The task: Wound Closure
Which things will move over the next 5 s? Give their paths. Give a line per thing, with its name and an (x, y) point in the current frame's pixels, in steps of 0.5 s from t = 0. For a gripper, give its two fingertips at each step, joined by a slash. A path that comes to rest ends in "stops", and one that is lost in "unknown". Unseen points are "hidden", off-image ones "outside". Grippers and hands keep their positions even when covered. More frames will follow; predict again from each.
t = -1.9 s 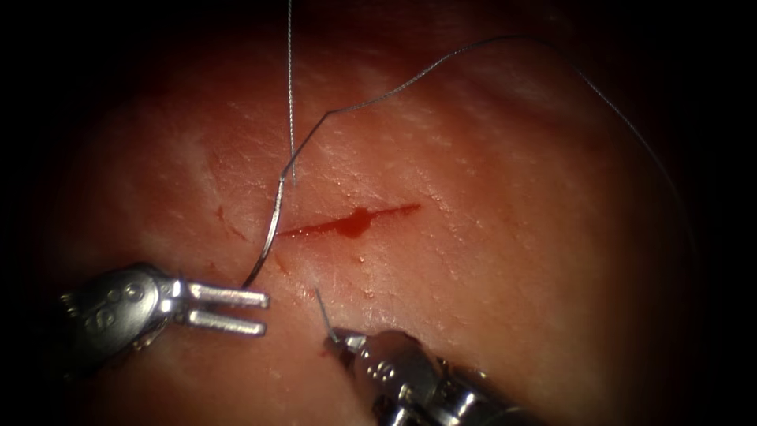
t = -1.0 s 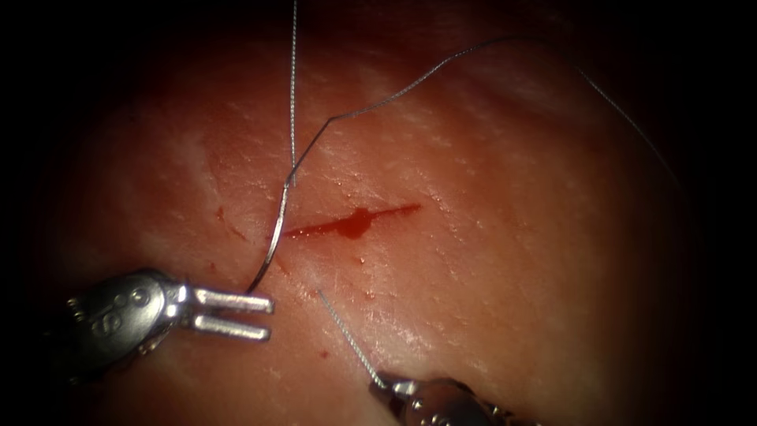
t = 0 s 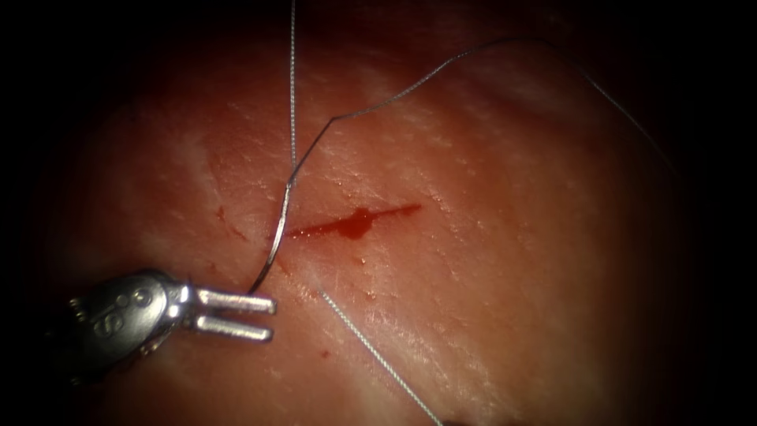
grey braided suture thread: (413, 157) (415, 161) (423, 169) (424, 155) (417, 138) (410, 132) (408, 133) (407, 138) (407, 143) (408, 155) (411, 163)
right gripper: (442, 424)/(435, 424) (492, 424)/(484, 424) (524, 390)/(507, 424) (514, 295)/(482, 361) (441, 242)/(404, 315) (373, 274)/(342, 341) (361, 315)/(338, 368) (375, 349)/(360, 383) (389, 384)/(381, 397) (424, 412)/(417, 417) (465, 424)/(458, 424)

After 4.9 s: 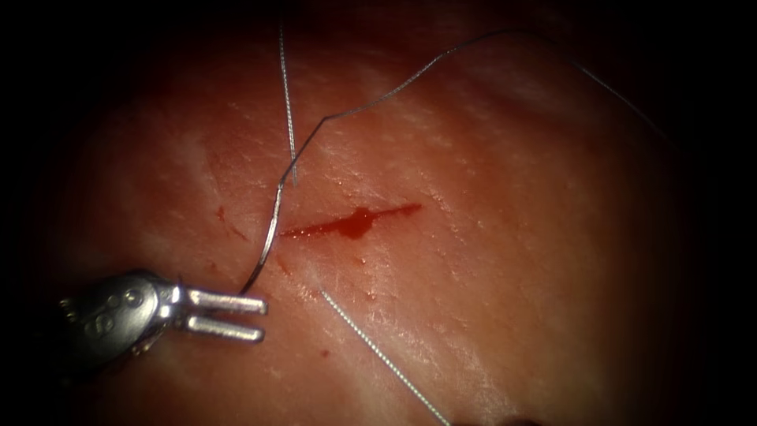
grey braided suture thread: (410, 162) (413, 164) (423, 162) (405, 147) (403, 143) (401, 138) (399, 137) (398, 147) (399, 154) (402, 159) (405, 159)
right gripper: (457, 424)/(450, 424) (499, 424)/(492, 424) (538, 314)/(506, 385) (339, 276)/(307, 344) (355, 306)/(332, 354) (371, 337)/(357, 364) (390, 367)/(383, 377) (422, 396)/(415, 405) (466, 417)/(459, 421) (494, 404)/(480, 424) (482, 360)/(454, 423)

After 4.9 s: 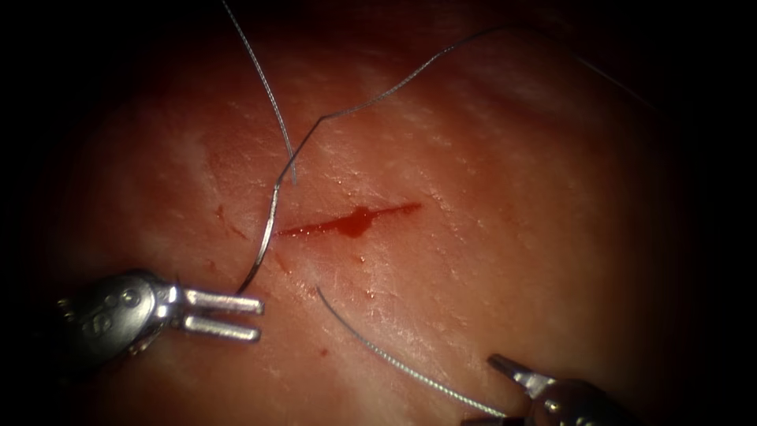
grey braided suture thread: (406, 161) (402, 152) (399, 144) (397, 139) (400, 146) (403, 153) (402, 141) (401, 130) (401, 125) (404, 130) (408, 140)
right gripper: (490, 359)/(460, 424) (450, 366)/(429, 413) (410, 373)/(398, 400) (385, 383)/(379, 393) (418, 405)/(412, 410) (453, 424)/(446, 424) (406, 361)/(387, 390) (358, 296)/(329, 354) (347, 285)/(314, 348) (363, 326)/(347, 356) (376, 335)/(358, 377)

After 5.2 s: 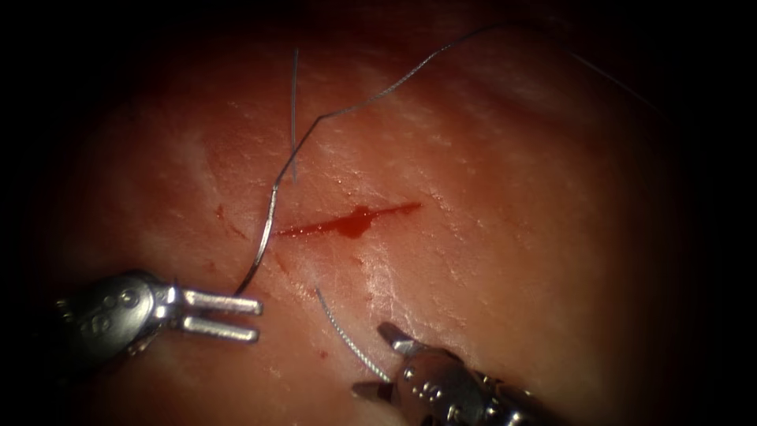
curved suture needle: (264, 244) (394, 193) (452, 158) (461, 134) (446, 124) (415, 124) (384, 123) (390, 129) (420, 138) stops
grey braided suture thread: (409, 144) (417, 203) (426, 233) (435, 245) (446, 251) (457, 254) (469, 257) (471, 258) (467, 258) (463, 254) (459, 248)
left gripper: (261, 308)/(257, 336) (411, 245)/(409, 271) (473, 162)/(477, 204) (476, 66)/(489, 137) (467, 22)/(485, 98) (450, 13)/(469, 79) (433, 4)/(453, 60) (434, 0)/(461, 59) (449, 0)/(484, 70) (400, 0)/(433, 46) (336, 0)/(365, 13)
right gripper: (380, 327)/(354, 389) (463, 317)/(431, 385) (502, 314)/(467, 384) (510, 315)/(475, 385) (501, 304)/(464, 379) (482, 285)/(442, 367) (462, 266)/(419, 355) (459, 219)/(418, 299) (466, 153)/(429, 214) (457, 144)/(433, 183) (445, 148)/(434, 166)

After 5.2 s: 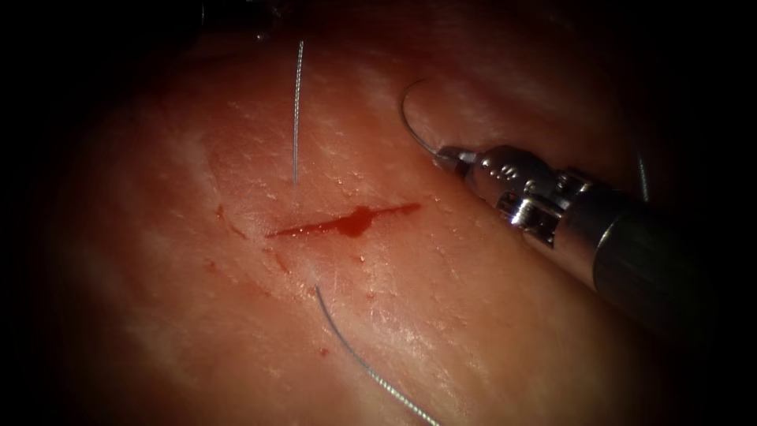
grey braided suture thread: (458, 246) (461, 246) (462, 245) (462, 245) (462, 245) (462, 245) (462, 245) (461, 247) (452, 254) (440, 253) (435, 250)
left gripper: (310, 0)/(337, 0) (259, 1)/(305, 19) (260, 32)/(304, 126) (263, 150)/(276, 258) (286, 239)/(295, 350) (364, 327)/(367, 424) (453, 386)/(447, 424) (473, 385)/(468, 414) (400, 357)/(399, 371) (362, 350)/(360, 365) (347, 361)/(344, 378)
right gripper: (440, 150)/(434, 160) (465, 98)/(434, 155) (475, 80)/(439, 147) (451, 130)/(423, 204) (449, 178)/(429, 252) (462, 200)/(445, 276) (462, 201)/(446, 275) (457, 207)/(441, 281) (442, 204)/(428, 279) (380, 205)/(378, 280) (296, 234)/(308, 309)

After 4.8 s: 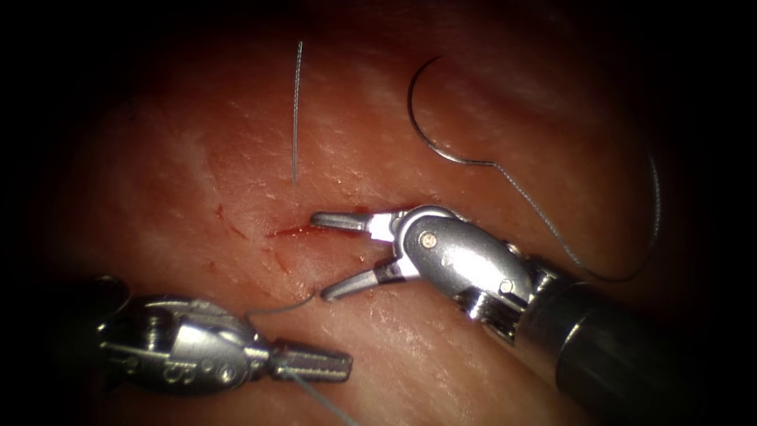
grey braided suture thread: (435, 250) (434, 250) (432, 250) (433, 249) (437, 244) (444, 237) (440, 237) (445, 237) (444, 237) (442, 241) (450, 247)
left gripper: (351, 360)/(348, 376) (342, 364)/(338, 380) (334, 365)/(331, 381) (331, 340)/(313, 398) (337, 297)/(305, 420) (356, 279)/(344, 405) (393, 267)/(392, 389) (421, 292)/(420, 362) (434, 310)/(432, 373) (441, 340)/(441, 368) (446, 364)/(446, 380)
right gripper: (312, 220)/(322, 295) (271, 256)/(287, 331) (236, 292)/(250, 343) (229, 304)/(234, 317) (256, 259)/(259, 273) (285, 187)/(287, 200) (280, 180)/(284, 193) stops

